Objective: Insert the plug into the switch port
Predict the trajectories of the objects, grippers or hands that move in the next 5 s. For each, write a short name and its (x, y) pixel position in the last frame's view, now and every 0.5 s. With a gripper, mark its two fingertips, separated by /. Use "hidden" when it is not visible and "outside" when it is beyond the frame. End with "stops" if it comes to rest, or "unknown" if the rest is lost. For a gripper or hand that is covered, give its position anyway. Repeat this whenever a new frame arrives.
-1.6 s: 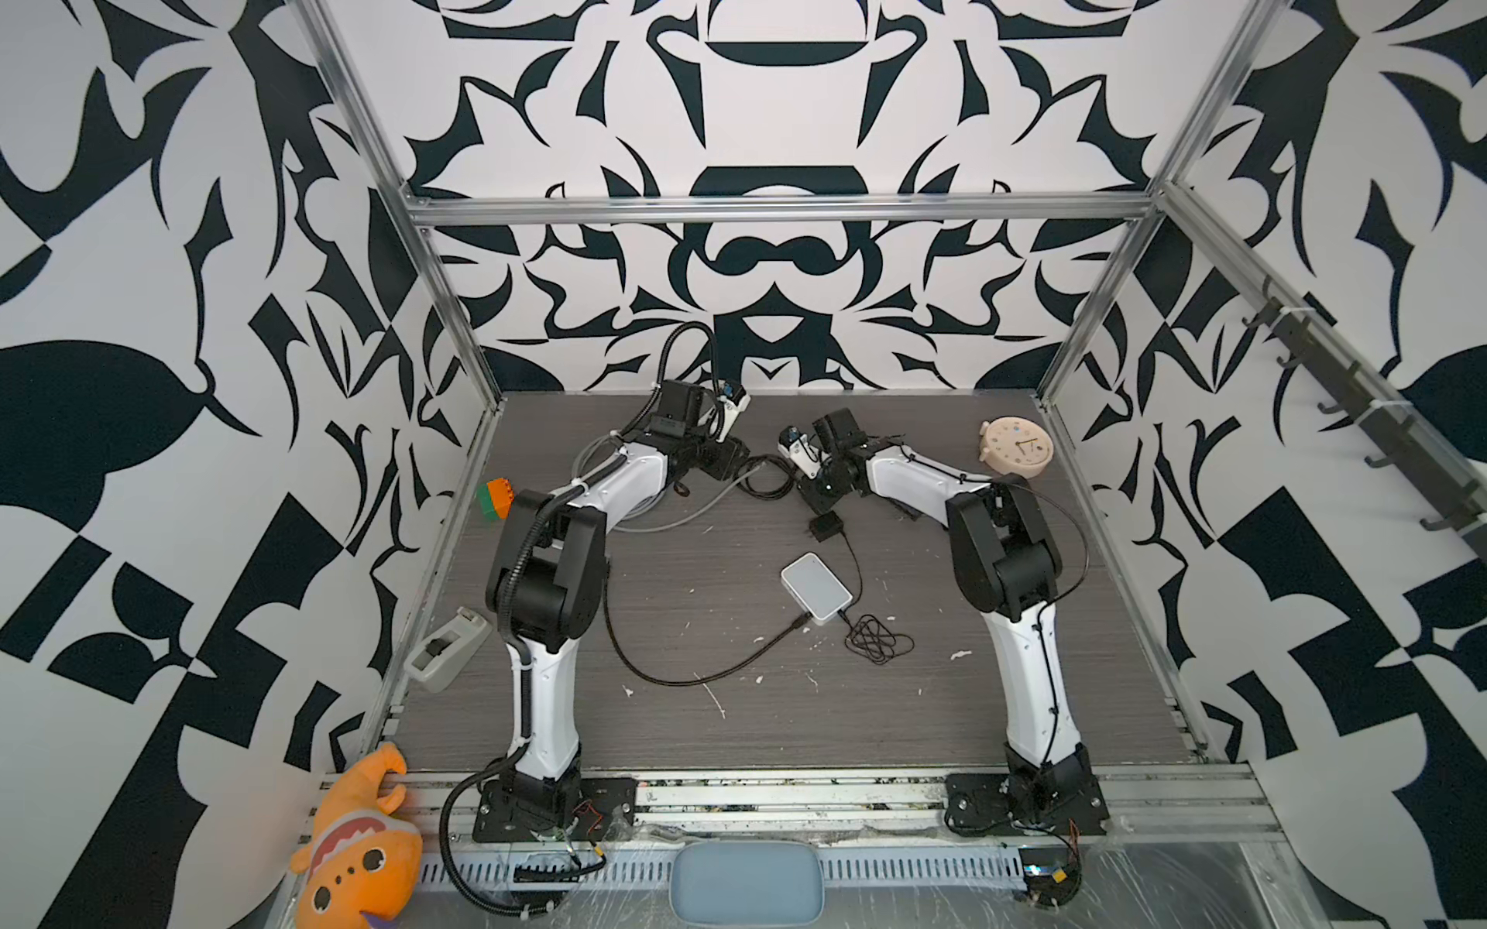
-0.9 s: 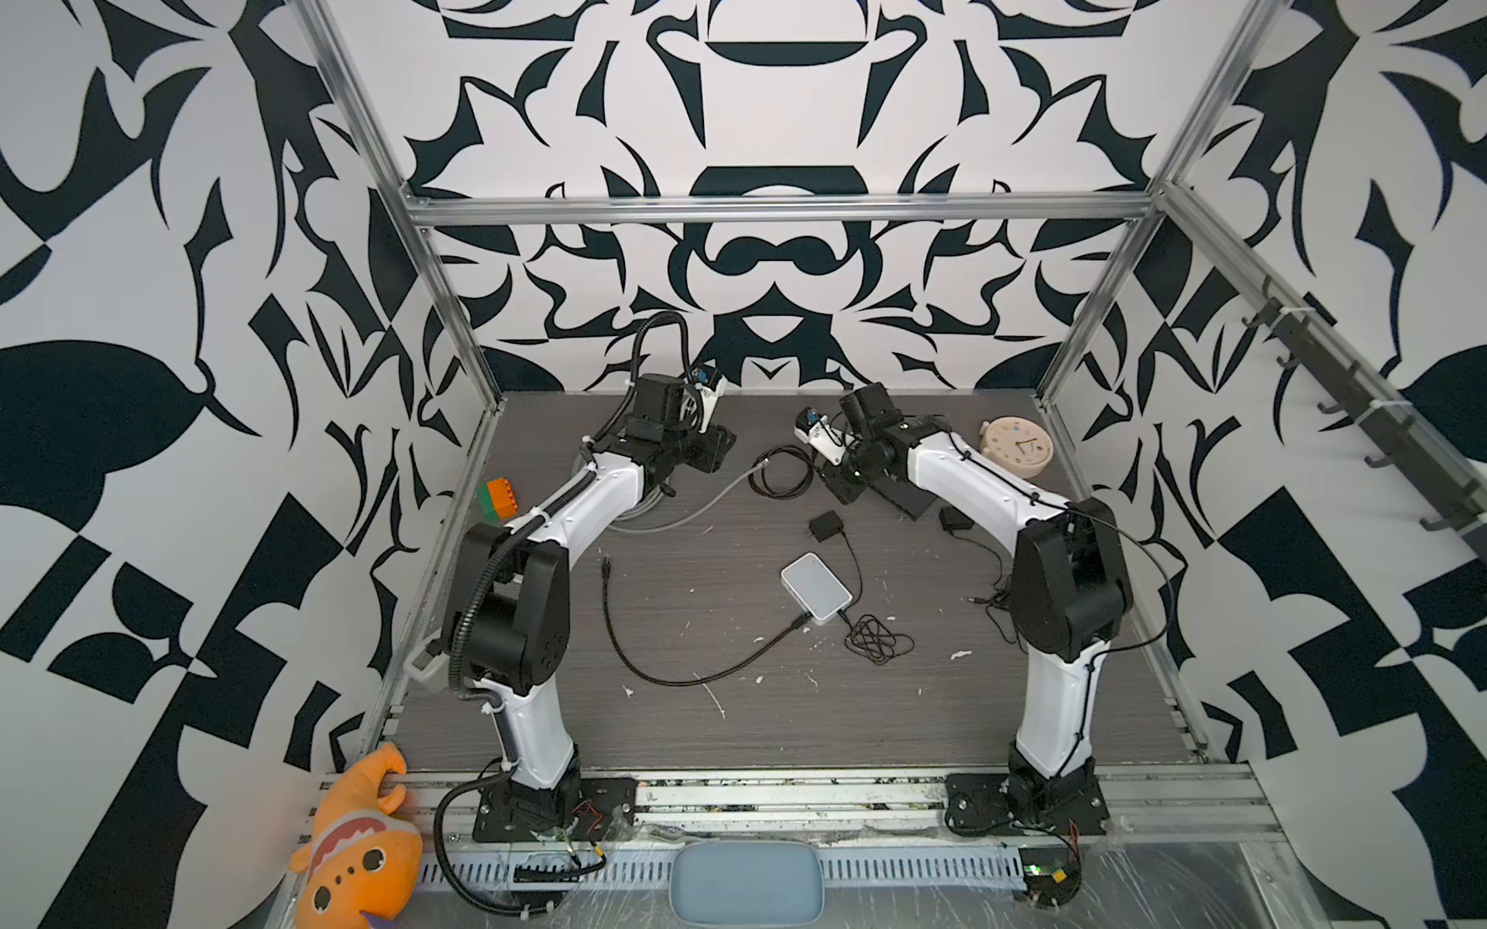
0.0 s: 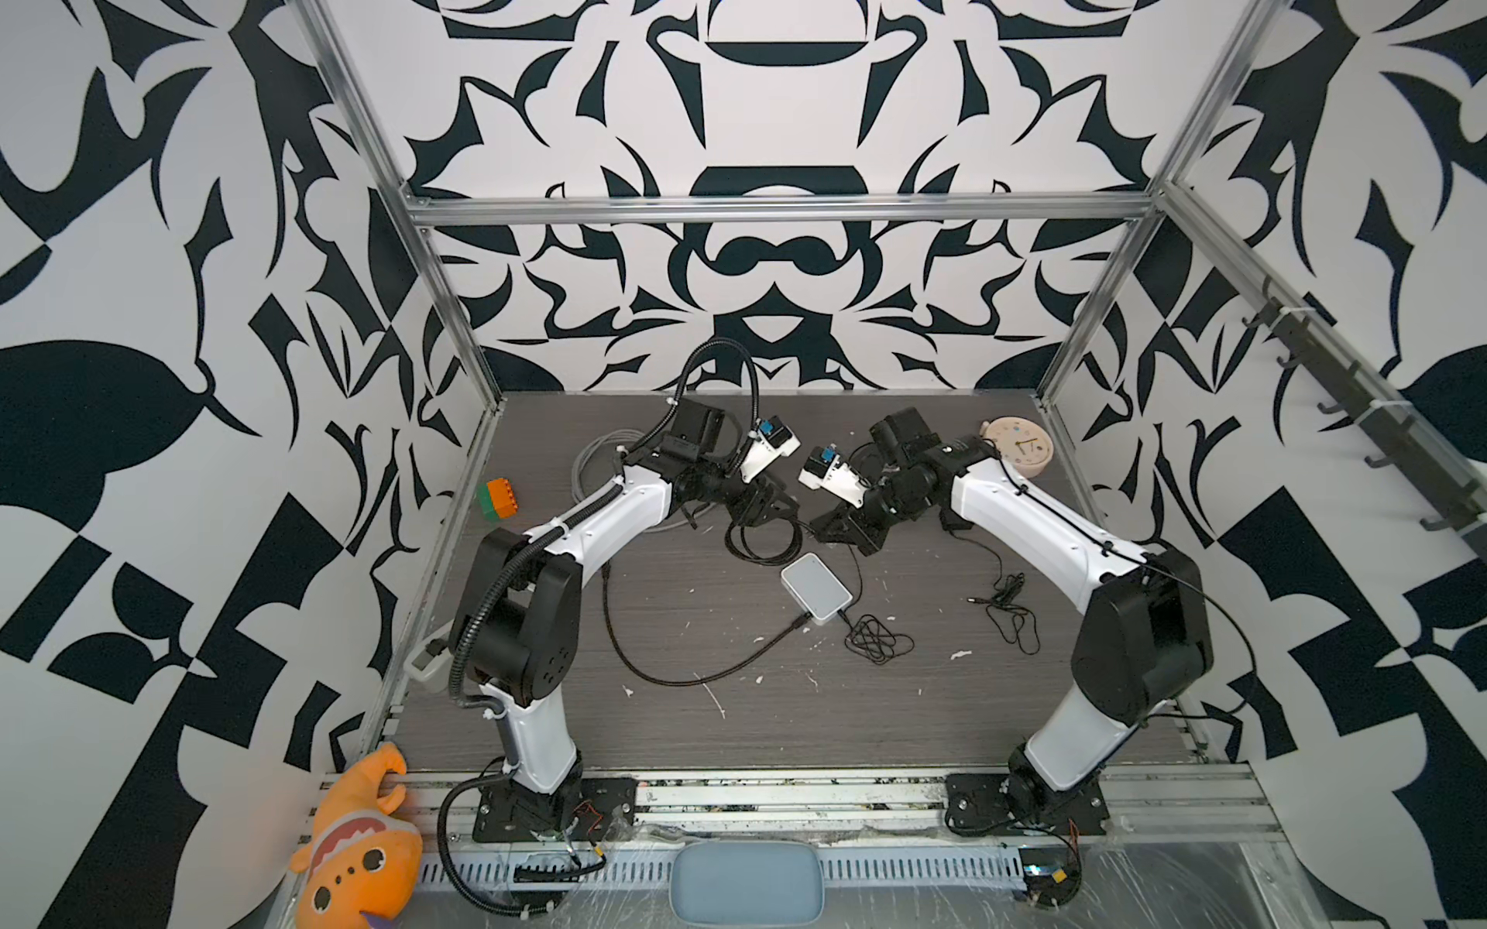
coiled black cable: (762, 536) (762, 548) (762, 560) (762, 564) (762, 564) (759, 568) (767, 580) (767, 576) (766, 576) (767, 576) (776, 566)
robot's left gripper: (783, 487)/(796, 508) (786, 519)/(794, 538) (786, 531)/(791, 546) (786, 543)/(788, 547) (787, 533)/(788, 537) (782, 532)/(785, 538) (786, 534)/(788, 540) (787, 532)/(790, 538) (786, 530)/(789, 537) (783, 533)/(786, 539) (773, 517)/(787, 538)

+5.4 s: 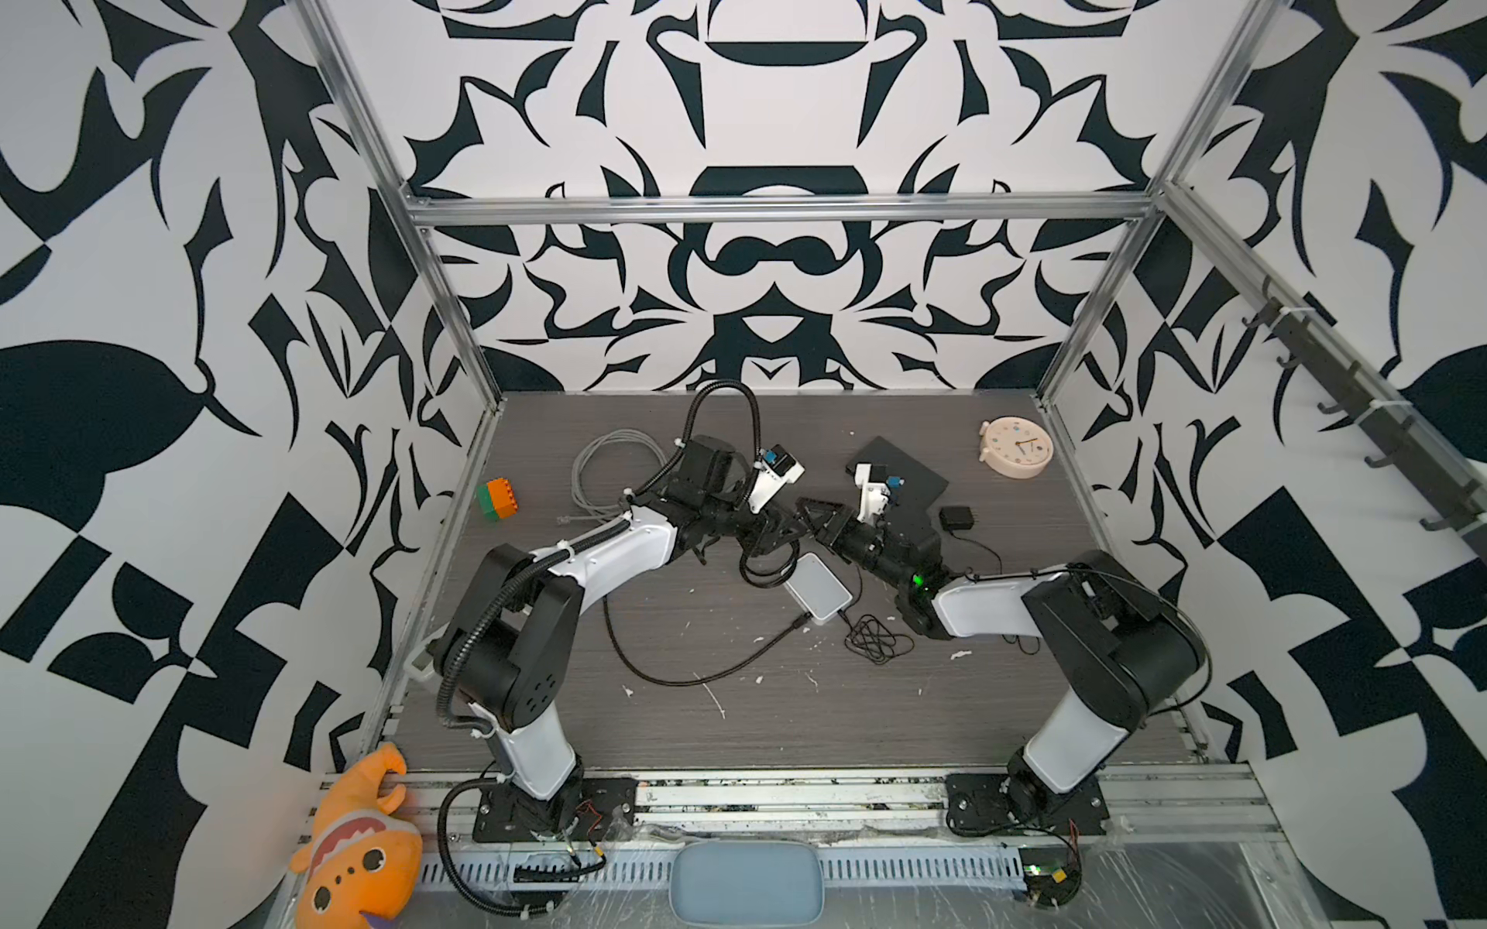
coiled black cable: (769, 555) (760, 554) (753, 553) (756, 555) (760, 557) (757, 560) (754, 566) (751, 583) (747, 601) (744, 614) (742, 619)
robot's left gripper: (791, 515)/(803, 531) (788, 520)/(791, 523) (784, 523)/(787, 527) (784, 539)/(786, 545) (787, 541)/(789, 547) (787, 543)/(789, 549) (777, 550)/(779, 556) (754, 586)/(758, 591) (770, 601)/(774, 606) stops
robot's right gripper: (798, 506)/(799, 507) (794, 504)/(795, 505) (807, 507)/(818, 511) (810, 522)/(820, 531) (809, 524)/(818, 534) (802, 530)/(806, 536) (798, 531)/(805, 537) (832, 533)/(846, 535) (817, 552)/(834, 552) (809, 563)/(826, 562) (804, 567)/(820, 565)

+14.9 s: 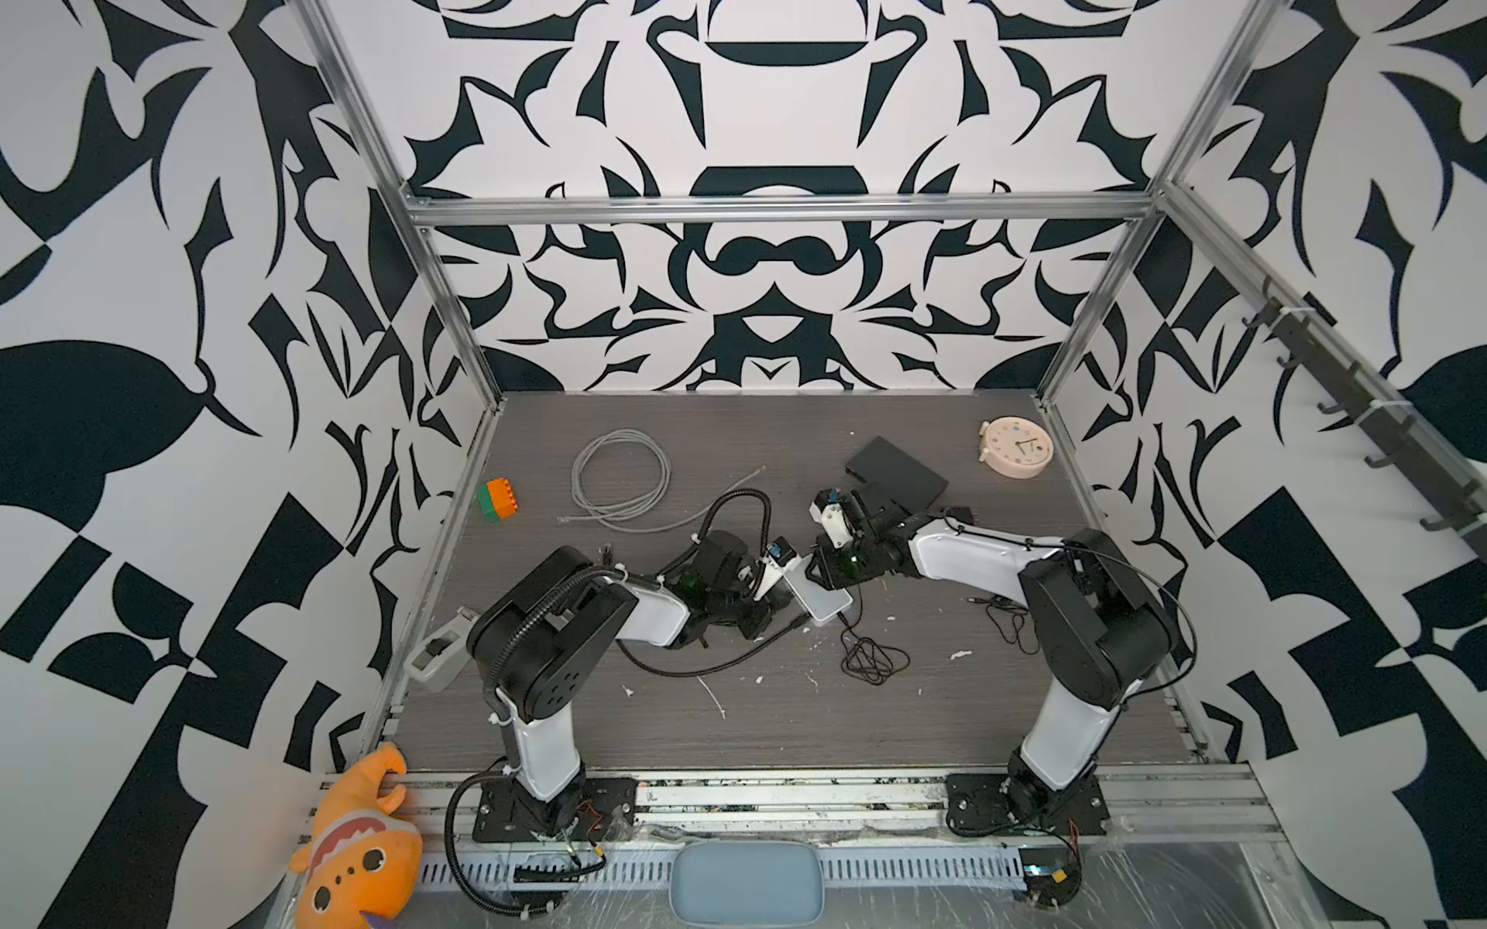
coiled black cable: (718, 611) (718, 606) (724, 603) (694, 613) (665, 622) stops
small white network switch: (815, 590) (806, 597) (805, 597) (772, 607) (743, 615) stops
flat black network switch: (895, 476) (895, 476) (895, 476) (895, 476) (895, 476) (895, 476) (883, 485) (864, 499) stops
long black cable: (688, 632) (685, 636) (685, 636) (652, 645) (623, 655) stops
black power adapter with cord: (857, 608) (853, 608) (853, 610) (834, 616) (818, 620) stops
robot's left gripper: (786, 597)/(789, 602) (776, 590)/(788, 604) (764, 521)/(788, 538) (683, 484)/(716, 485) (703, 480)/(731, 485) (780, 466)/(807, 472) (820, 496)/(845, 500) (813, 482)/(838, 483) (807, 494)/(832, 501) stops
robot's right gripper: (808, 589)/(824, 585) (797, 588)/(819, 584) (813, 588)/(836, 584) (771, 615)/(792, 610) (809, 546)/(835, 547) (908, 477)/(939, 487) (905, 459)/(931, 466) (879, 508)/(899, 518) (949, 533)/(977, 542) (961, 571)/(989, 571) (967, 598)/(989, 584)

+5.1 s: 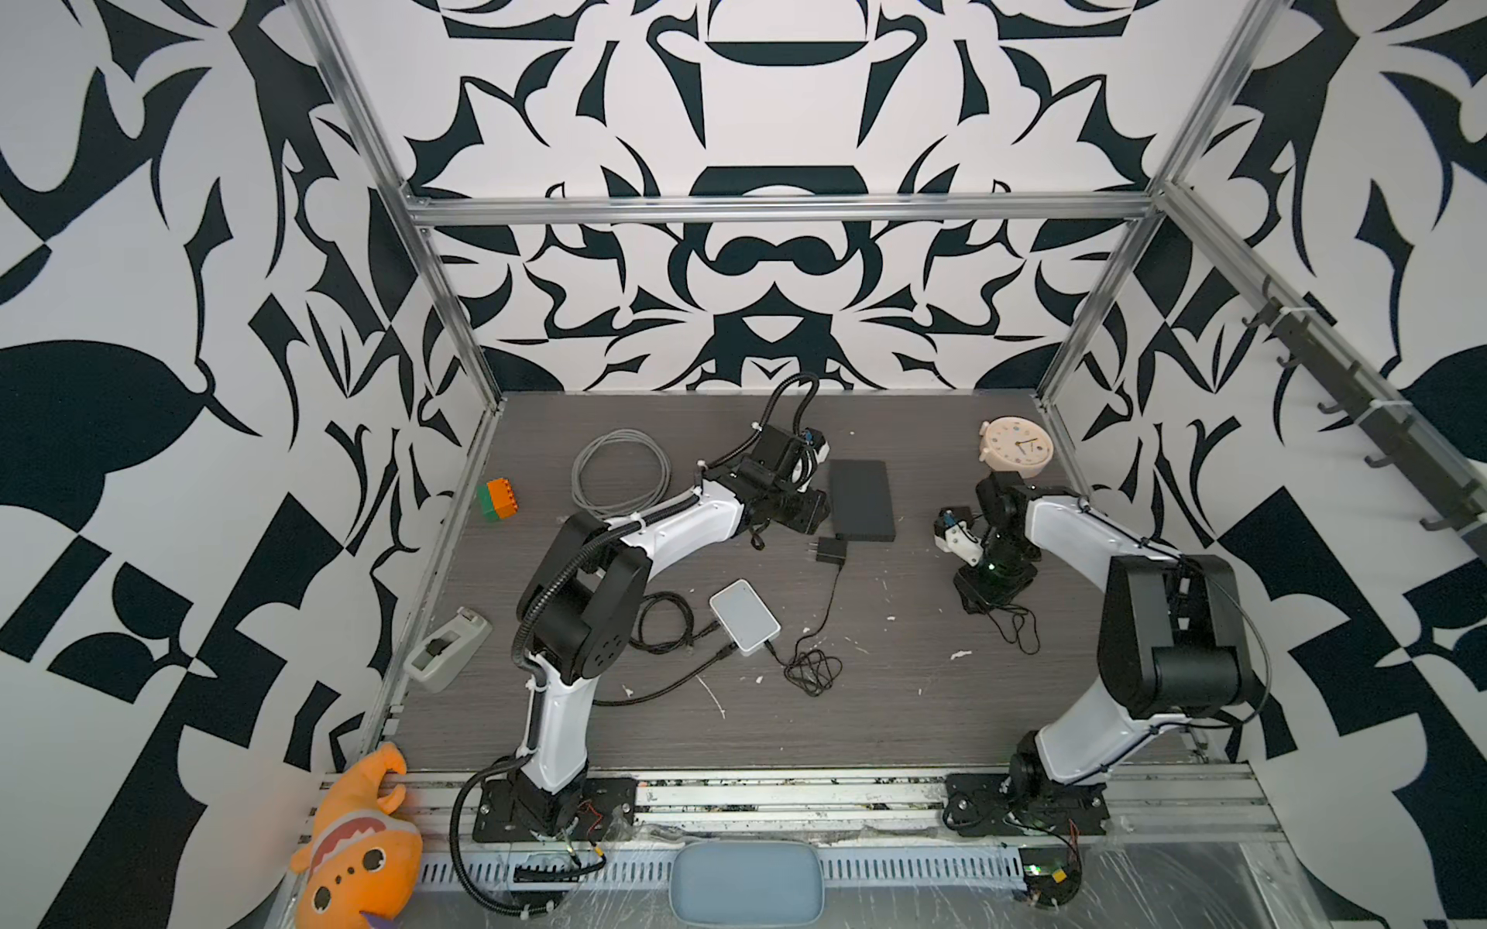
black power adapter with cord: (992, 578) (989, 581) (981, 588) (947, 571) (941, 571) (941, 571) (943, 571) (943, 558) (935, 551) (921, 545) (936, 541)
robot's left gripper: (800, 500)/(826, 511) (798, 497)/(824, 508) (799, 493)/(825, 503) (797, 493)/(822, 503) (793, 496)/(819, 506) (793, 497)/(819, 506) (793, 495)/(819, 504) (800, 489)/(826, 495) (809, 497)/(835, 499) (798, 474)/(824, 475) (804, 469)/(829, 473)
robot's right gripper: (968, 611)/(990, 597) (969, 609)/(989, 596) (970, 600)/(970, 599) (908, 555)/(911, 553) (906, 561)/(916, 553) (918, 574)/(929, 565) (925, 577)/(926, 576) (931, 538)/(932, 537) (905, 526)/(905, 526) (875, 531)/(875, 531) (911, 510)/(911, 510)

